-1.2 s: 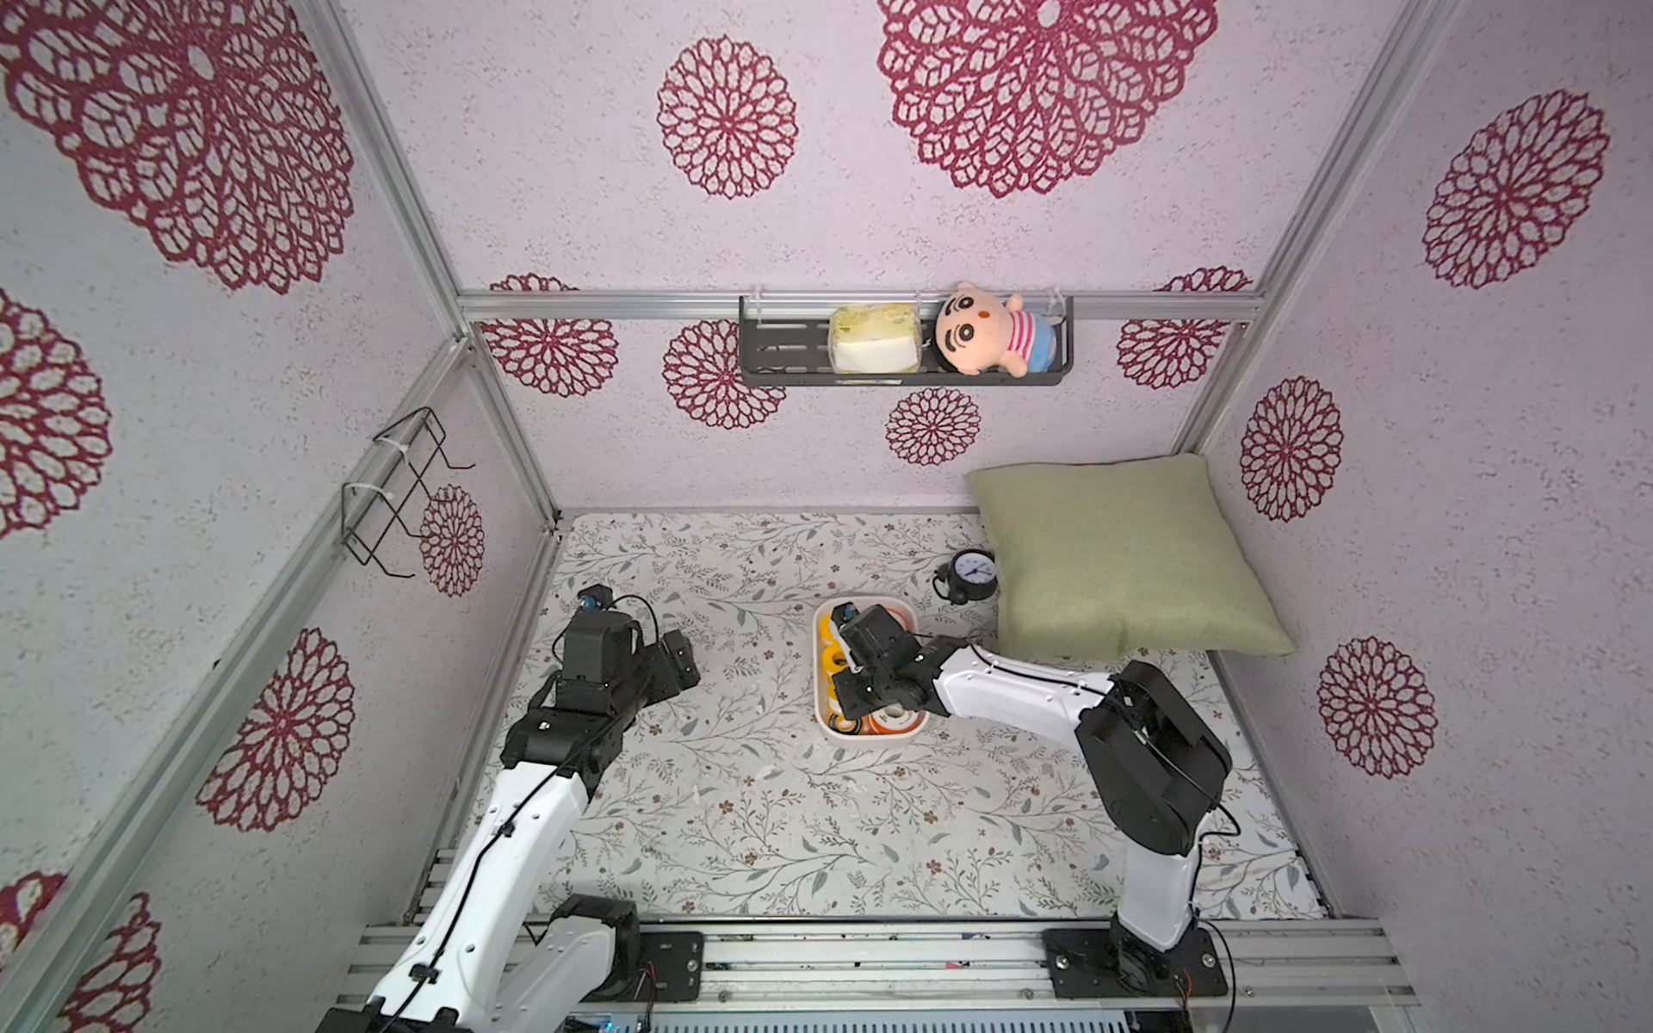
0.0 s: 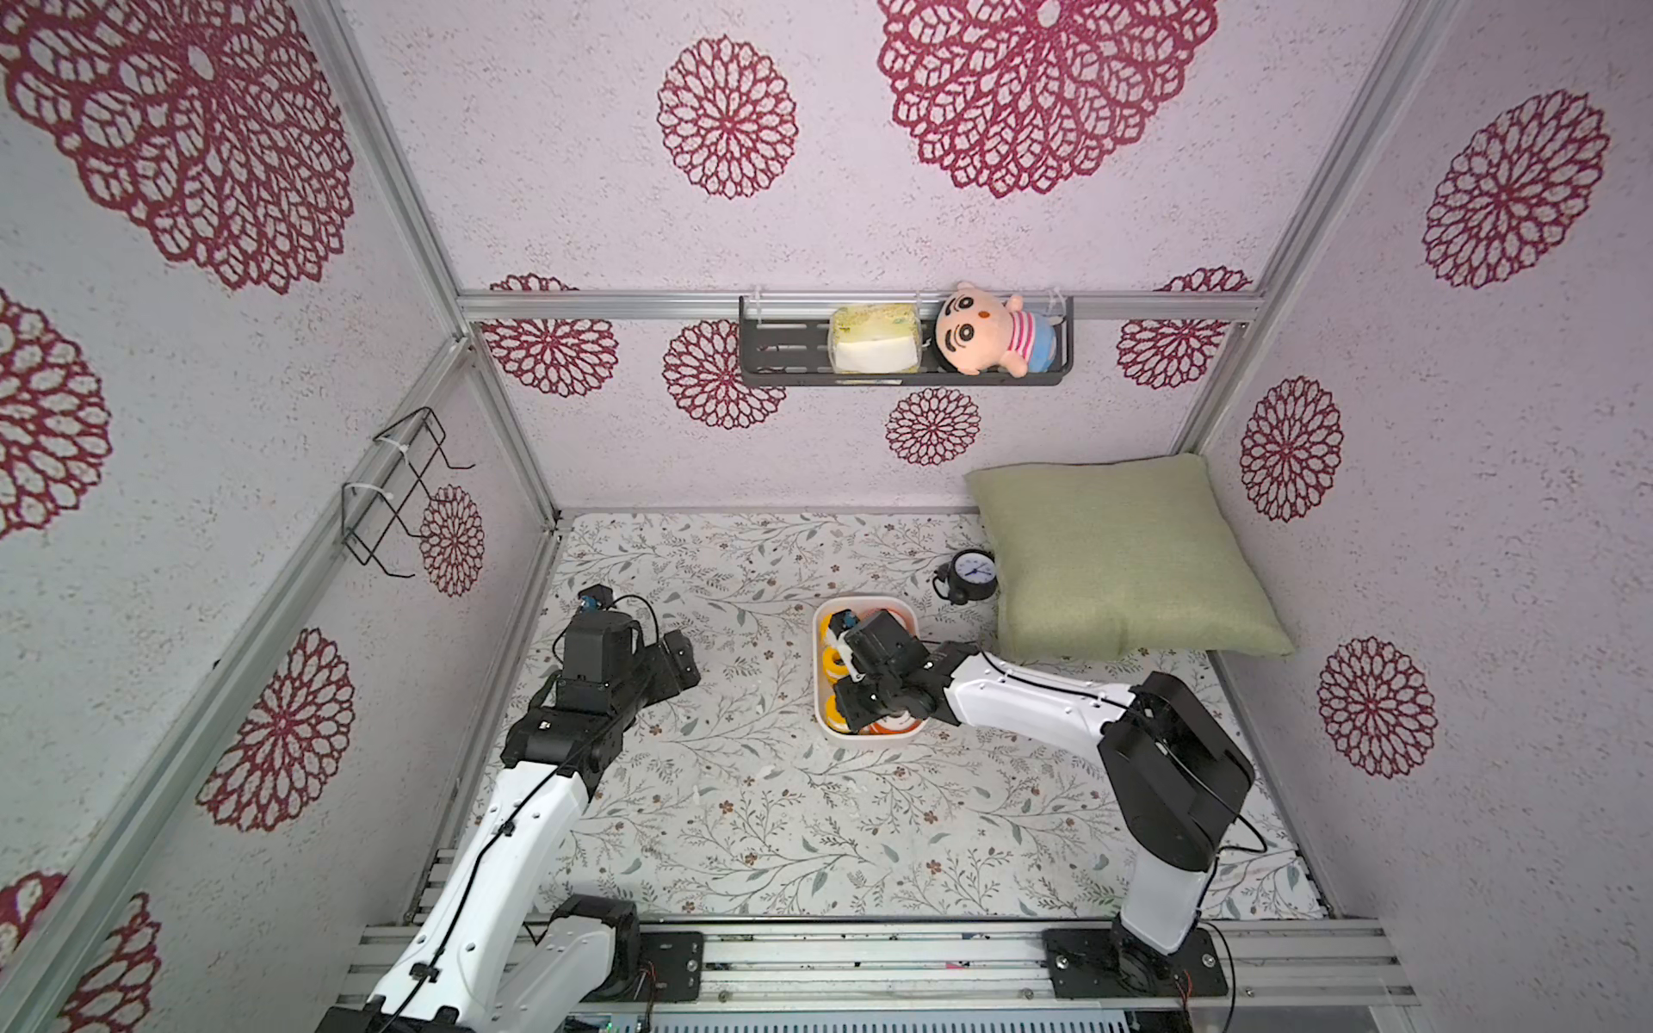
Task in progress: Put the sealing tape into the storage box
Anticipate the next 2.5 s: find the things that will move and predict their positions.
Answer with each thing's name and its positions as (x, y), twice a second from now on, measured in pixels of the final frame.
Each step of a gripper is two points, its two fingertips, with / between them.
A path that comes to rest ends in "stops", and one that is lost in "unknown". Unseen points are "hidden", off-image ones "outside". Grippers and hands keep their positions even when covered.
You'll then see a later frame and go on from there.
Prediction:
robot's left gripper: (627, 668)/(687, 644) (614, 668)/(675, 642) (557, 670)/(626, 642) (533, 662)/(602, 638) (559, 653)/(625, 637) (585, 643)/(648, 633)
robot's right gripper: (838, 702)/(850, 697) (899, 663)/(925, 656) (1029, 647)/(1097, 659) (1100, 669)/(1172, 695) (1084, 664)/(1154, 678) (1067, 662)/(1135, 670)

